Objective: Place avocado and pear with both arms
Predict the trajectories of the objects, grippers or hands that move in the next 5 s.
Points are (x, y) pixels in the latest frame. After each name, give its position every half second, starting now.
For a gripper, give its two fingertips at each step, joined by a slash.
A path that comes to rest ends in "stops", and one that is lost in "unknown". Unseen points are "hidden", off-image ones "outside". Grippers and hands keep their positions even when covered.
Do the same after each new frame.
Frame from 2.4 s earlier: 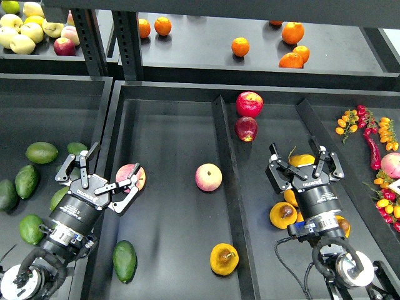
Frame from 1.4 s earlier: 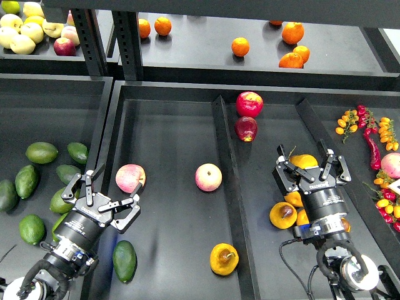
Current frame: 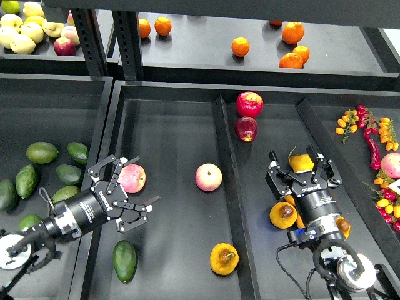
dark green avocado: (124, 261) (124, 261) (124, 261) (124, 261) (124, 261) (124, 261) (124, 261) (124, 261) (124, 261) (130, 261) (138, 262)
robot's left gripper: (141, 158)/(155, 196) (138, 160)/(119, 191) (137, 196)/(104, 209) (157, 226)/(124, 229) (155, 231)/(121, 231) (142, 237)/(109, 238) (135, 246)/(101, 248) (136, 249)/(102, 251) (138, 253)/(105, 255) (143, 255)/(114, 257) (142, 257)/(124, 258)
robot's right gripper: (302, 154)/(269, 158) (295, 136)/(262, 141) (291, 130)/(259, 136) (290, 129)/(259, 134) (291, 131)/(259, 136) (286, 133)/(254, 139) stops

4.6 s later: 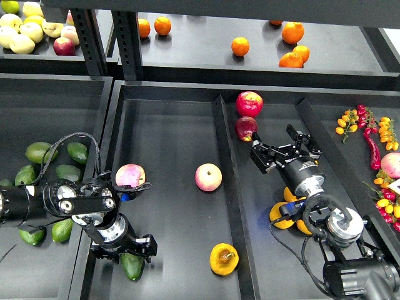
dark green avocado: (132, 261) (139, 262) (143, 261) (120, 217) (89, 161) (65, 167) (42, 177) (39, 183) (49, 185) stops
robot's left gripper: (144, 256)/(116, 257) (141, 258)/(128, 260) (146, 257)/(137, 258) (157, 214)/(149, 216) (89, 154)/(81, 159) (45, 163)/(35, 169) (38, 173)/(26, 182) (42, 175)/(23, 189) (48, 167)/(21, 188) (81, 118)/(74, 149) (97, 97)/(114, 128)
robot's right gripper: (285, 136)/(254, 142) (284, 136)/(253, 142) (284, 137)/(252, 143) (288, 129)/(256, 135) (289, 127)/(257, 133) (289, 132)/(257, 138) (288, 135)/(256, 141) (289, 135)/(257, 141) (289, 136)/(257, 142) (288, 137)/(256, 144) (291, 131)/(259, 138)

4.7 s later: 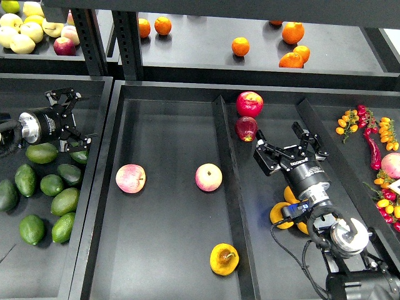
robot's left gripper: (87, 105)/(93, 138) (105, 97)/(129, 124) (107, 119)/(136, 138) (99, 132)/(129, 151) (97, 140)/(128, 159) (98, 141)/(129, 161) (96, 147)/(127, 166) (96, 148)/(127, 167) (96, 148)/(127, 168) (95, 149)/(127, 169) (95, 151)/(126, 171)
robot's right gripper: (290, 134)/(257, 140) (294, 131)/(261, 140) (303, 151)/(272, 168) (304, 164)/(280, 193) (284, 143)/(269, 179) (243, 181)/(247, 218) (235, 221)/(249, 253) (227, 232)/(241, 261) (223, 241)/(235, 266) (225, 245)/(233, 263) (223, 254)/(226, 262)

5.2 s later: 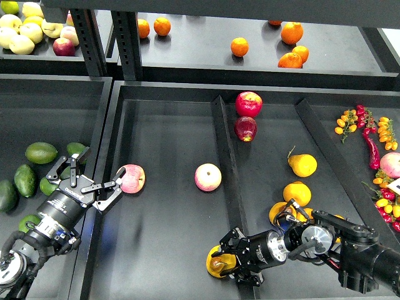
yellow pear: (221, 261) (211, 235) (256, 214) (283, 230) (299, 248) (298, 251) (294, 249) stops
robot's left gripper: (95, 152)/(126, 171) (95, 152)/(126, 171) (97, 153)/(128, 173) (99, 158)/(129, 177) (99, 159)/(129, 179) (98, 160)/(129, 179) (98, 160)/(129, 179) (99, 160)/(129, 179) (99, 166)/(129, 186) (100, 169)/(130, 189) (104, 173)/(134, 193)
robot's right gripper: (222, 254)/(225, 262) (214, 230)/(216, 238) (257, 203)/(259, 211) (295, 239)/(297, 248) (306, 245)/(308, 254) (304, 236)/(309, 262) (318, 230)/(325, 261) (349, 189)/(354, 223) (309, 138)/(297, 169) (266, 142)/(241, 165) (272, 153)/(245, 170)

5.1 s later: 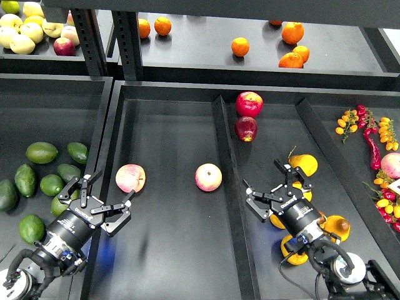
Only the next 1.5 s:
robot's left gripper: (106, 173)/(135, 193) (111, 173)/(140, 194) (118, 156)/(148, 178) unknown
robot's right gripper: (274, 160)/(246, 177) (276, 175)/(246, 190) (280, 163)/(248, 178) unknown

